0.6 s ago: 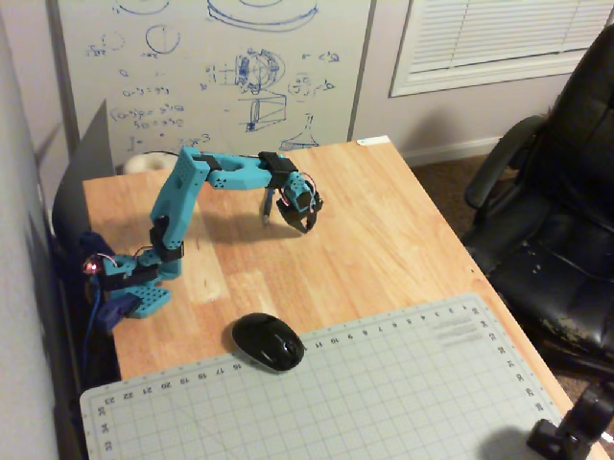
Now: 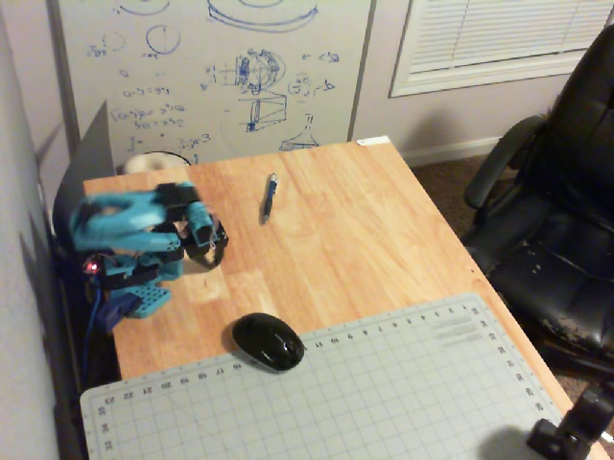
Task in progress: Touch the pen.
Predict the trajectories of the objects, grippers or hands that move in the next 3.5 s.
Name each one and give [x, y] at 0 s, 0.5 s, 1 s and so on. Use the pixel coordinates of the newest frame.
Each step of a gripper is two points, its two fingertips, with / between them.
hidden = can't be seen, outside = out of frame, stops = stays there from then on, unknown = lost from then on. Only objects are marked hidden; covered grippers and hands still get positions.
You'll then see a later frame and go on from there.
black robot gripper: [211, 267]/[215, 265] [230, 243]/[234, 241] [249, 219]/[253, 218] [269, 195]/[272, 194] [272, 198]/[276, 197] [269, 200]/[272, 199] stops

